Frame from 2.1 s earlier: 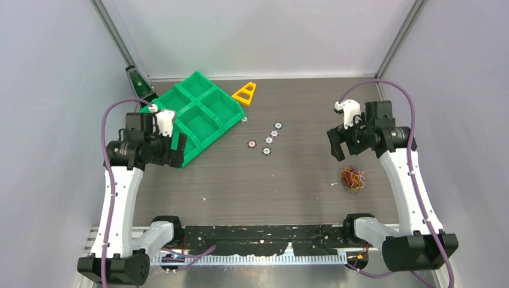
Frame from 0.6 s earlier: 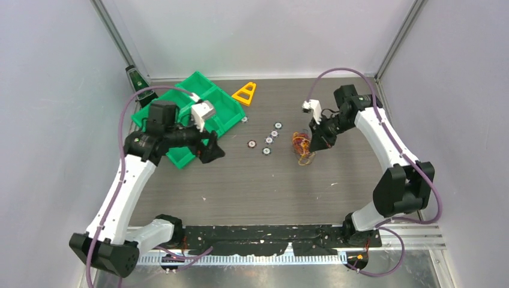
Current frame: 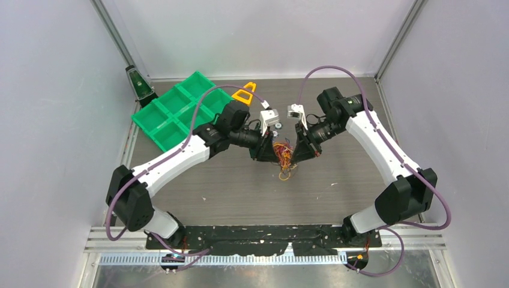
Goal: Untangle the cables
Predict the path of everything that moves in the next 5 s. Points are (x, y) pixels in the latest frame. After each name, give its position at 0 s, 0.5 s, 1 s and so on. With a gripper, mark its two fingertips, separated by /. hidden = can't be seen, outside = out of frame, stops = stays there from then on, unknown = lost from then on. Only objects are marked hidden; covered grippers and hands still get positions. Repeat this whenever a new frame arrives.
red cable: (282, 153) (272, 147) (271, 149) (258, 160) (236, 175) (243, 183) (243, 183) (244, 178) (252, 159) (254, 160) (241, 156)
blue cable: (283, 152) (271, 149) (263, 151) (251, 162) (236, 177) (239, 185) (239, 185) (240, 181) (256, 165) (261, 164) (243, 158)
yellow cable: (285, 160) (287, 151) (290, 149) (278, 160) (259, 176) (262, 178) (262, 178) (263, 175) (266, 151) (265, 147) (279, 150)
orange cable: (284, 153) (285, 147) (296, 146) (311, 149) (324, 157) (322, 169) (325, 169) (326, 169) (328, 169) (324, 167) (319, 167)
white cable: (285, 155) (290, 149) (301, 148) (285, 155) (254, 165) (254, 170) (255, 171) (256, 169) (261, 150) (261, 149) (252, 155)
dark brown cable: (283, 154) (275, 151) (274, 154) (257, 164) (231, 177) (235, 185) (235, 185) (237, 181) (249, 165) (252, 166) (252, 158)
robot's left gripper: (278, 156)/(279, 159) (254, 154)/(254, 155) (232, 156)/(233, 157) (211, 160)/(211, 160) (199, 167)/(199, 167) (211, 163)/(219, 181) (238, 168)/(241, 189) (241, 180)/(241, 181) (256, 162)/(257, 162) (257, 160)/(257, 161) (230, 152)/(231, 152)
robot's right gripper: (291, 161)/(291, 160) (318, 149)/(318, 148) (338, 144)/(338, 144) (357, 149)/(358, 148) (368, 149)/(369, 148) (312, 159)/(321, 149) (275, 170)/(283, 160) (273, 171)/(283, 166) (268, 159)/(276, 160) (269, 148)/(269, 148) (309, 139)/(310, 138)

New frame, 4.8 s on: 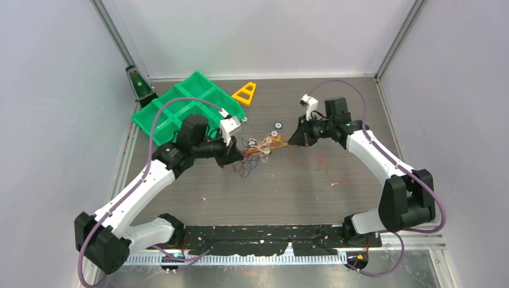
red cable: (248, 157) (227, 154) (219, 157) (247, 149) (254, 140) (253, 140) (266, 135) (237, 139) (223, 144) (234, 154) (227, 155)
blue cable: (251, 159) (226, 154) (216, 159) (252, 154) (261, 145) (260, 143) (295, 141) (296, 147) (287, 153) (307, 132) (330, 103)
yellow cable: (269, 145) (300, 161) (313, 162) (298, 165) (298, 165) (298, 165) (300, 165) (302, 166) (297, 165) stops
orange cable: (322, 167) (312, 165) stops
white cable: (258, 149) (240, 167) (260, 158) (265, 165) (266, 159) (266, 158) (287, 150) (293, 155) (281, 155) stops
dark brown cable: (250, 160) (258, 154) (274, 154) (284, 159) (288, 158) (288, 158) (290, 151) (280, 152) (275, 156) (278, 159) (277, 160)
robot's left gripper: (242, 156)/(242, 156) (208, 154)/(209, 154) (201, 154)/(202, 155) (242, 145)/(242, 145) (248, 137)/(250, 138) (235, 139)/(249, 148) (222, 137)/(222, 138) (191, 140)/(192, 140) (180, 137)/(181, 137) (204, 144)/(204, 145) (180, 173)/(180, 174)
robot's right gripper: (291, 142)/(292, 141) (337, 145)/(338, 144) (348, 145)/(349, 144) (289, 136)/(298, 127) (261, 139)/(261, 139) (262, 143)/(263, 142) (302, 138)/(304, 137) (339, 146)/(339, 146) (353, 146)/(354, 145) (372, 88)/(373, 88) (412, 46)/(413, 46)

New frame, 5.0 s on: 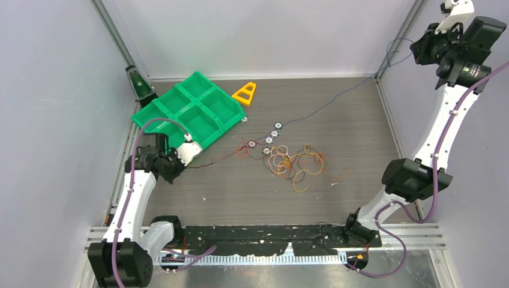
red cable: (227, 155) (230, 157) (237, 166) (240, 163) (237, 171) (235, 169) (223, 158) (211, 165) (230, 164) (240, 149) (235, 155)
blue cable: (332, 100) (335, 107) (323, 135) (290, 155) (291, 156) (298, 154) (330, 148) stops
yellow cable: (297, 165) (296, 165) (295, 166) (294, 166) (294, 166) (298, 165) (322, 160) stops
white cable: (279, 156) (279, 156) (277, 156) (276, 156) (276, 156) (281, 155) (309, 147) stops
dark brown cable: (277, 160) (276, 161) (276, 163) (275, 162) (273, 165) (274, 164) (282, 152) (283, 153) (288, 157) (293, 153) (300, 154)
robot's left gripper: (179, 173)/(180, 174) (169, 182)/(169, 182) (210, 153)/(210, 154) (217, 154)/(218, 154) (213, 166)/(213, 166) (213, 164)/(213, 164) (174, 168)/(175, 169) (188, 167)/(189, 168) (220, 143)/(220, 144) (231, 126)/(232, 127) (218, 132)/(229, 138)
robot's right gripper: (413, 46)/(414, 46) (441, 36)/(442, 36) (355, 83)/(355, 83) (304, 131)/(311, 123) (271, 148)/(275, 141) (267, 154)/(268, 152) (318, 135)/(319, 134) (315, 137)/(317, 136) (291, 136)/(300, 124) (249, 136)/(253, 126) (260, 144)/(260, 144)

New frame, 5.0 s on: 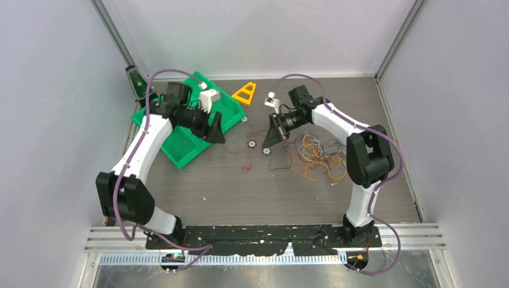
red cable: (235, 157) (237, 158) (237, 158) (237, 158) (239, 75) (214, 61) (205, 50) (192, 60) (193, 64) (195, 84) (197, 86)
robot's left gripper: (215, 134)/(226, 141) (230, 136)/(243, 151) (241, 150)/(258, 162) (247, 166)/(247, 167) (228, 84)/(229, 85) (213, 63)/(214, 63) (208, 55)/(208, 55) (195, 68)/(195, 68) (195, 71)/(195, 71) (195, 91)/(201, 92) (186, 82)/(200, 84)
robot's right gripper: (264, 146)/(264, 146) (287, 148)/(287, 148) (297, 148)/(297, 148) stops

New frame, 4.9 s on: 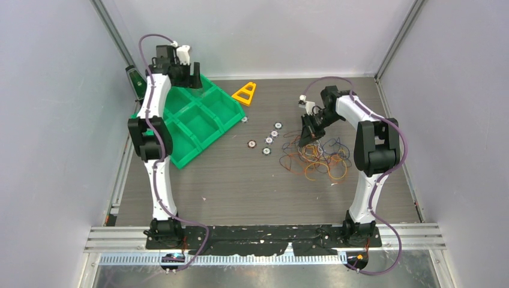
dark brown cable: (308, 154) (308, 154) (308, 153) (308, 153) (308, 147) (305, 134) (303, 130) (304, 154) stops
robot's left gripper: (186, 84)/(202, 85) (193, 81)/(197, 81) (200, 91)/(204, 90) (189, 82)/(194, 80) (192, 62)/(210, 66) (253, 113)/(261, 130) (273, 108)/(279, 122) (228, 128)/(240, 142) (227, 132)/(239, 144) (223, 131)/(236, 144) (221, 123)/(235, 138)
robot's right gripper: (300, 146)/(300, 146) (300, 145)/(300, 145) (301, 142)/(301, 142) (303, 143)/(304, 143) (297, 128)/(297, 128) (276, 99)/(277, 99) (275, 75)/(275, 74) (317, 141)/(326, 136) (313, 136)/(318, 133) (308, 133)/(310, 132) (308, 132)/(310, 131)

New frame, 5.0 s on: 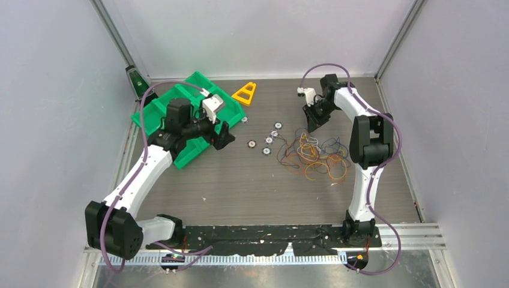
blue cable: (325, 148) (324, 147) (322, 146) (310, 94) (266, 68) (263, 91) (259, 123) (234, 106) (225, 107) (233, 115) (232, 127)
robot's left gripper: (221, 123)/(235, 138) (217, 124)/(232, 141) (215, 124)/(231, 142) (220, 95)/(236, 116) (267, 92)/(277, 112) (253, 120)/(253, 121) (241, 100)/(241, 101) (226, 75)/(226, 75) (226, 78)/(227, 79) (229, 79)/(229, 80) (217, 75)/(219, 76)
robot's right gripper: (308, 132)/(310, 131) (302, 133)/(306, 130) (301, 131)/(302, 131) (297, 62)/(297, 61) (292, 16)/(292, 15) (292, 40)/(293, 40) (284, 127)/(285, 126) (271, 118)/(279, 109) (239, 100)/(246, 78) (214, 113)/(218, 88) (217, 113)/(217, 113)

